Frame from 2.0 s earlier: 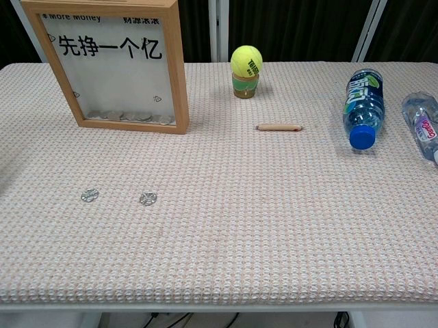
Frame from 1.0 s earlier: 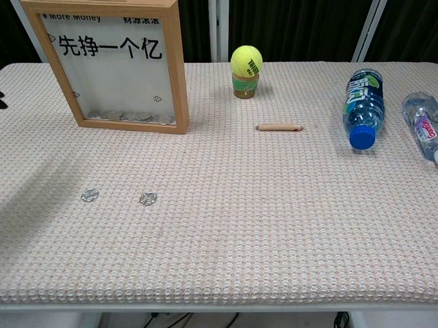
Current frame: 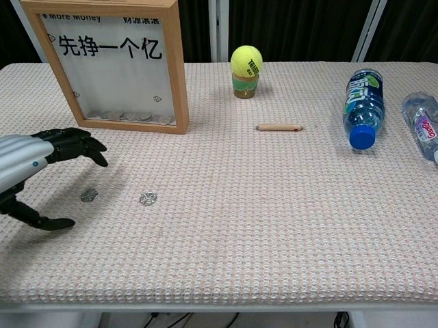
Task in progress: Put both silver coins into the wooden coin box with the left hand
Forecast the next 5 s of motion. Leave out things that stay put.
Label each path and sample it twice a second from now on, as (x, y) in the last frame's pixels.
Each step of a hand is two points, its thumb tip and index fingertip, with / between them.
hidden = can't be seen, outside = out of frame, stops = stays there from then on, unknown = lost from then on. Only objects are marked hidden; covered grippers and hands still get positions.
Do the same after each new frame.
silver coin: (90, 195) (90, 195) (90, 195) (90, 195) (89, 195) (89, 196) (89, 196) (89, 195) (89, 192) (77, 179) (34, 146)
black and silver robot hand: (75, 223)/(107, 165) (77, 218)/(105, 174) (76, 217)/(95, 184) (77, 210)/(92, 188) (77, 208)/(93, 192) (81, 205)/(93, 194) (86, 200)/(92, 191) (88, 197)/(90, 187) (88, 193)/(87, 188) (78, 180)/(76, 176) (34, 147)/(32, 143)

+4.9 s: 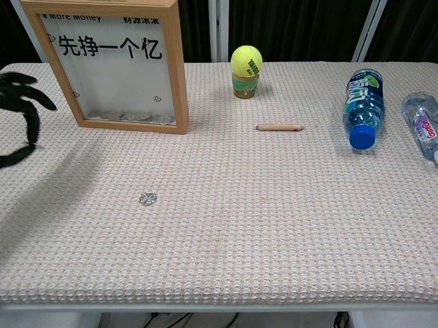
silver coin: (34, 146) hidden hidden hidden hidden hidden (153, 118) stops
black and silver robot hand: (34, 147)/(32, 143) outside outside outside outside (101, 0)/(103, 0) outside (61, 53)/(102, 22) (58, 152)/(89, 126) (117, 203)/(139, 178) (133, 213)/(150, 189)

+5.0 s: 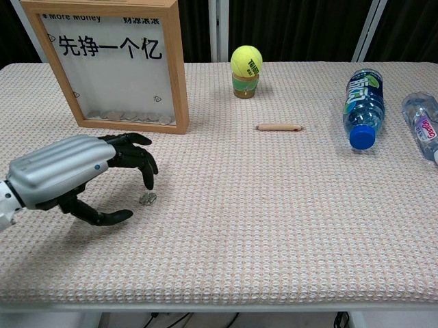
silver coin: (148, 199) (148, 199) (148, 199) (148, 199) (149, 198) (152, 193) (149, 196) (147, 197) (148, 197) (144, 192) (107, 154)
black and silver robot hand: (133, 213)/(150, 189) (140, 215)/(160, 192) (138, 210)/(153, 196) (138, 208)/(152, 198) (142, 205)/(155, 199) (147, 200)/(157, 196) (147, 199)/(153, 193) (146, 200)/(149, 191) (147, 200)/(147, 193) (145, 192)/(143, 189) (109, 156)/(106, 151)

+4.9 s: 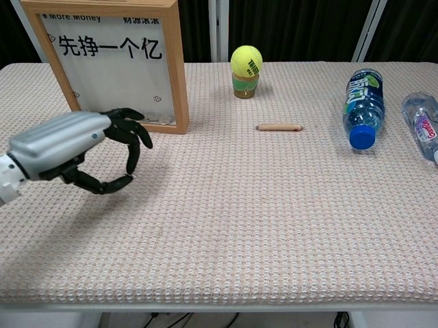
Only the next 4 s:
silver coin: (129, 176) (18, 66) hidden hidden hidden hidden hidden (130, 102) (151, 112)
black and silver robot hand: (132, 178)/(129, 174) (14, 67)/(12, 62) outside outside outside outside outside outside outside

